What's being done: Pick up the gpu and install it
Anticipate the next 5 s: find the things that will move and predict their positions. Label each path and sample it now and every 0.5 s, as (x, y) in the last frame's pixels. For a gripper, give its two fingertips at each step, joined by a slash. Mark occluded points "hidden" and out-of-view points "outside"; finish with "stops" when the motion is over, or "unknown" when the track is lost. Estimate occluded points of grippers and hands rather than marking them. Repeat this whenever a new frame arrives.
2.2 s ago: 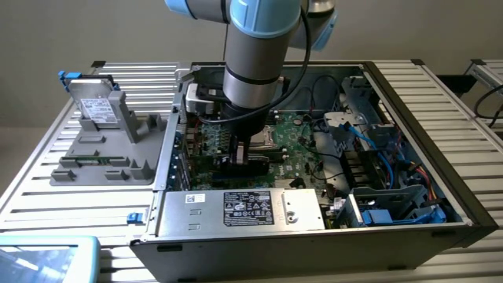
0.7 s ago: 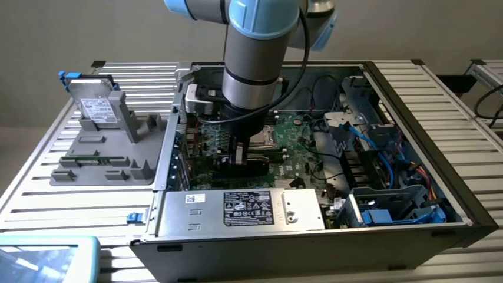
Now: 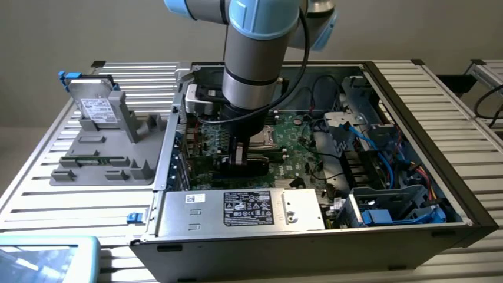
gripper: (232, 163)/(232, 171) (232, 163)/(232, 171) (232, 159)/(232, 172) (232, 154)/(232, 167) (233, 148)/(232, 161) (232, 140)/(232, 154) (232, 135)/(232, 149) (232, 135)/(232, 149) (232, 135)/(232, 149) (232, 140)/(232, 145) (232, 142)/(232, 143)

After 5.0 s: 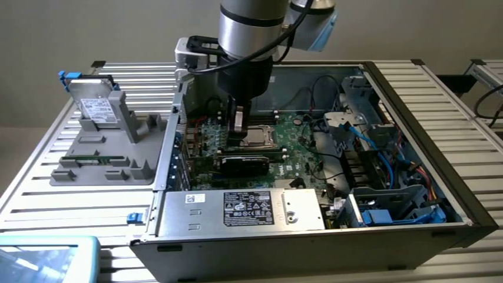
gripper: (232, 142)/(232, 143) (232, 143)/(232, 143) (225, 145)/(225, 145) (223, 146)/(223, 147) (224, 146)/(224, 147) (223, 147)/(223, 148) (223, 150)/(223, 151) (223, 153)/(223, 154) (223, 156)/(223, 156) (224, 151)/(224, 152) (234, 148)/(234, 149)

